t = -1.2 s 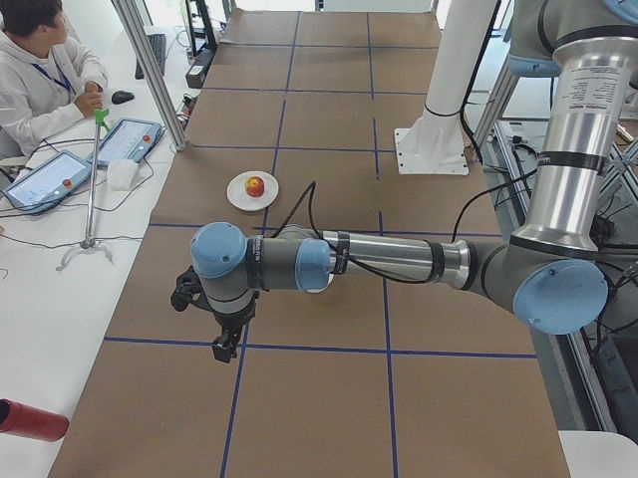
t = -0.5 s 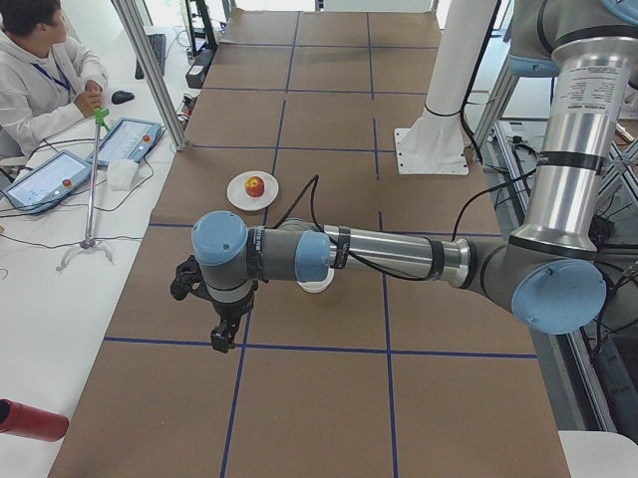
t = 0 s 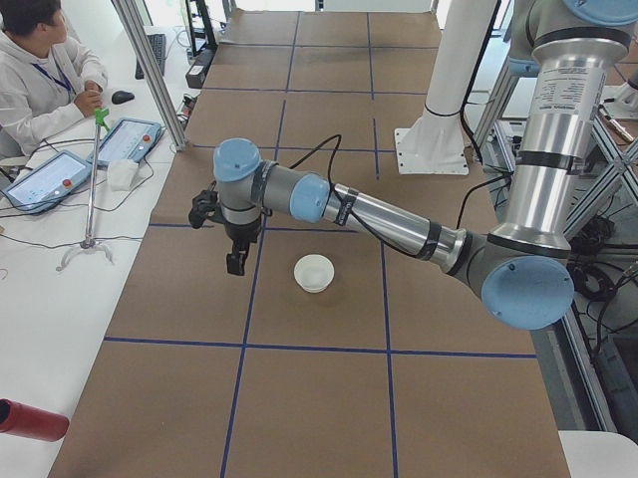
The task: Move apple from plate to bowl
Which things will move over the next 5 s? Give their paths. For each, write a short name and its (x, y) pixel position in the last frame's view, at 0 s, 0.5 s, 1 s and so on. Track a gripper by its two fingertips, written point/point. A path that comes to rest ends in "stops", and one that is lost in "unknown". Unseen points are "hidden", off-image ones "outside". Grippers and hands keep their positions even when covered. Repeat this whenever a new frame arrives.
red-yellow apple: hidden (255, 186) (255, 186) (255, 186) (255, 186) (255, 186) (258, 188) (260, 189) (287, 221) (317, 256) (316, 264)
robot's left gripper: (241, 270)/(253, 241) (266, 203)/(272, 179) (263, 193)/(266, 173) (250, 197)/(252, 177) (248, 194)/(250, 175) (251, 196)/(253, 178) (253, 199)/(254, 184) (254, 199)/(256, 183) (286, 230)/(289, 213) (312, 270)/(316, 251) (312, 279)/(315, 261)

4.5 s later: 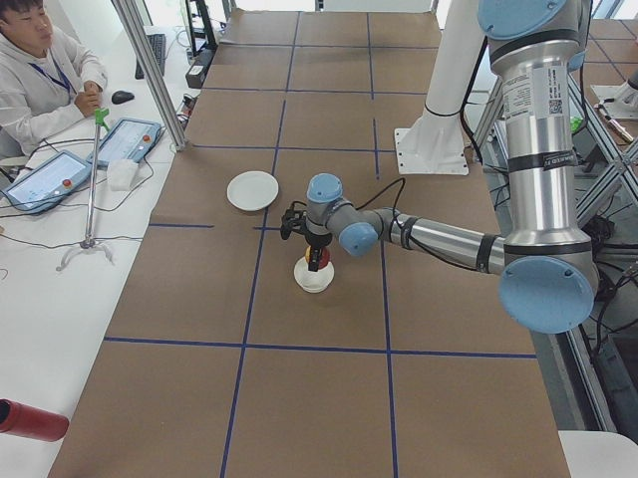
red-yellow apple: (318, 258) (316, 265) (314, 271) (314, 271) (314, 271) (314, 271) (314, 271) hidden hidden hidden hidden
robot's left gripper: (313, 270)/(316, 252) (311, 279)/(315, 261) (310, 283)/(313, 265) (308, 281)/(312, 259) (294, 271)/(302, 246) (272, 304)/(285, 275) (266, 330)/(278, 296) (270, 344)/(280, 308) (271, 348)/(282, 312) stops

